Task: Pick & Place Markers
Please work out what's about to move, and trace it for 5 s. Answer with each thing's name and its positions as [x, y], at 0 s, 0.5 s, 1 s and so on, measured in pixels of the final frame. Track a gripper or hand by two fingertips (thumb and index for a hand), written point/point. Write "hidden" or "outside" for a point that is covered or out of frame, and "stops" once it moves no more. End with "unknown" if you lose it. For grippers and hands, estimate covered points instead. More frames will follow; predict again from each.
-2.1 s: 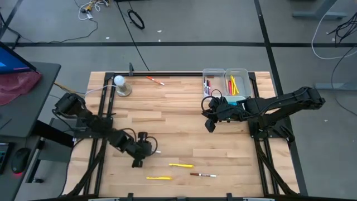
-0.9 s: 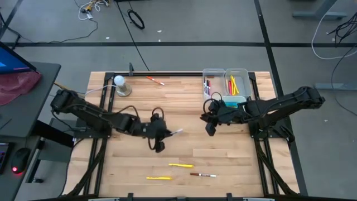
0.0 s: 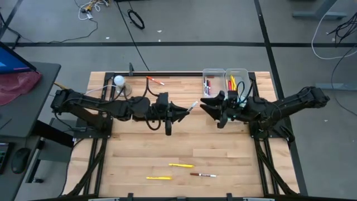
white marker with dark cap: [189, 110] [190, 109] [190, 109] [190, 108] [200, 99] [221, 86] [215, 84] [219, 87] [220, 87] stops
robot's left gripper: [189, 110]/[189, 112] [189, 110]/[189, 111] [189, 110]/[189, 111] [189, 109]/[189, 111] [188, 103]/[190, 110] [186, 105]/[188, 111] [164, 92]/[168, 96] [157, 74]/[161, 76] [151, 65]/[155, 67] [159, 79]/[161, 83] [163, 81]/[164, 87]
robot's right gripper: [200, 106]/[201, 100] [196, 110]/[195, 102] [193, 108]/[193, 101] [193, 102]/[193, 101] [204, 91]/[204, 91] [222, 75]/[223, 75] [215, 75]/[215, 75] [212, 81]/[214, 81] [205, 77]/[208, 77] [202, 67]/[203, 66] [200, 70]/[201, 69]

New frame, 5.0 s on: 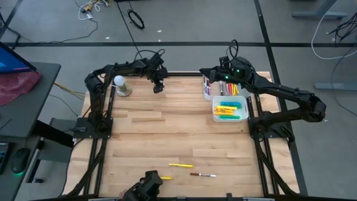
white marker with orange cap: [155, 80] [153, 82] [152, 87] [163, 82] [181, 70] [182, 65] [183, 64] [204, 63] [217, 74] [217, 84] [219, 87]
robot's left gripper: [163, 81]/[164, 87] [156, 83]/[156, 88] [157, 88]/[157, 89] [168, 82]/[168, 83] [183, 64]/[183, 64] [184, 58]/[184, 58] [184, 57]/[184, 57] [183, 56]/[181, 58] [184, 63]/[183, 67] [175, 62]/[176, 65] [175, 63]/[176, 66]
robot's right gripper: [200, 70]/[201, 69] [200, 70]/[201, 70] [200, 71]/[201, 70] [202, 80]/[204, 79] [187, 80]/[189, 75] [182, 71]/[185, 66] [177, 69]/[179, 67] [200, 65]/[201, 65] [216, 79]/[216, 79] [215, 88]/[215, 88] [213, 90]/[214, 90]

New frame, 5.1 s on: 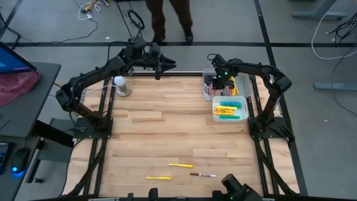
yellow highlighter: [181, 165] [181, 165] [181, 165] [181, 165] [181, 165] [181, 165] [181, 165] [181, 165] [183, 145] [199, 111] [222, 92]
hand in red glove: outside outside [138, 15]/[143, 17] [118, 17]/[123, 21] [93, 27]/[98, 30] [64, 40]/[70, 43] [35, 54]/[42, 55] outside outside outside outside
robot's left gripper: [175, 63]/[176, 66] [175, 64]/[176, 67] [176, 71]/[176, 74] [171, 95]/[171, 97] [165, 122]/[165, 124] [158, 142]/[158, 143] [141, 156]/[142, 158] [136, 159]/[136, 161] [143, 148]/[143, 150] [151, 127]/[152, 129] [155, 117]/[156, 117]
robot's right gripper: [213, 89]/[214, 90] [211, 85]/[217, 85] [206, 92]/[211, 89] [208, 138]/[209, 132] [216, 182]/[214, 176] [191, 176]/[189, 167] [182, 174]/[181, 166] [183, 168]/[182, 162] [182, 152]/[182, 151] [192, 108]/[193, 107] [225, 91]/[225, 91]

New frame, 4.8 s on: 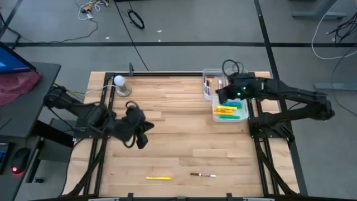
yellow highlighter: [215, 90] [233, 93] [234, 87] [232, 87] [230, 87] stops
yellow highlighter: [159, 178] [159, 178] [159, 178] [159, 178] [159, 178] [159, 178] [159, 178] [159, 178] [159, 178] [159, 178] [167, 161]
robot's left gripper: [153, 124]/[154, 125] [160, 105]/[160, 105] [167, 97]/[167, 97] [170, 92]/[170, 92] [169, 85]/[169, 85] [170, 90]/[170, 90] [166, 119]/[166, 120] [155, 151]/[155, 153] [158, 173]/[155, 183] [157, 174]/[157, 180] [160, 171]/[160, 172]
robot's right gripper: [215, 92]/[216, 92] [231, 93]/[231, 93] [237, 88]/[237, 88] [234, 88]/[234, 88] [231, 86]/[232, 86] [225, 78]/[232, 78] [213, 97]/[218, 94] [206, 120]/[210, 117] [203, 133]/[205, 130] [203, 133]/[205, 130] [209, 124]/[209, 122]

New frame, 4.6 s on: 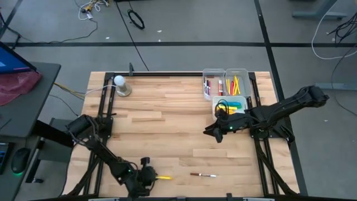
yellow highlighter: [159, 178] [169, 156] [178, 138] [185, 125] [189, 119] [194, 112] [220, 90] [230, 85] stops
robot's left gripper: [157, 173]/[157, 177] [162, 167]/[162, 168] [178, 136]/[178, 137] [186, 123]/[186, 124] [187, 122]/[187, 123] [187, 115]/[188, 120] [186, 115]/[189, 123] stops
robot's right gripper: [203, 133]/[205, 129] [209, 123]/[209, 120] [202, 130]/[203, 125] [192, 126]/[192, 116] [187, 117]/[188, 111] [191, 112]/[191, 111] [218, 85]/[219, 85] [232, 74]/[233, 74] [232, 81]/[233, 81] [231, 83]/[236, 82] [217, 102]/[221, 99]

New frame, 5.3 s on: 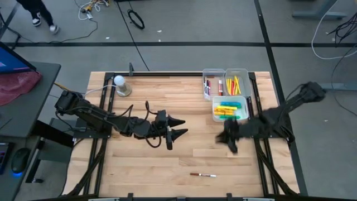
white marker with brown cap: [203, 175] [203, 175] [203, 175] [204, 171] [199, 134] [199, 98] [214, 79] [217, 84] [217, 87] stops
robot's left gripper: [186, 121]/[188, 129] [184, 128]/[186, 135] [182, 135]/[184, 142] [181, 136]/[183, 143] [167, 117]/[169, 122] [158, 102]/[159, 104] [153, 88]/[155, 90] [152, 85]/[154, 87] [152, 85]/[154, 87] [154, 90]/[155, 92] [155, 92]/[155, 93]
robot's right gripper: [215, 139]/[216, 135] [209, 171]/[207, 164] [203, 178]/[201, 169] [203, 171]/[203, 170] [199, 143]/[199, 143] [196, 96]/[196, 96] [217, 75]/[217, 75] [214, 86]/[215, 86] [210, 85]/[213, 85] [210, 82]/[215, 81] [225, 80]/[226, 79]

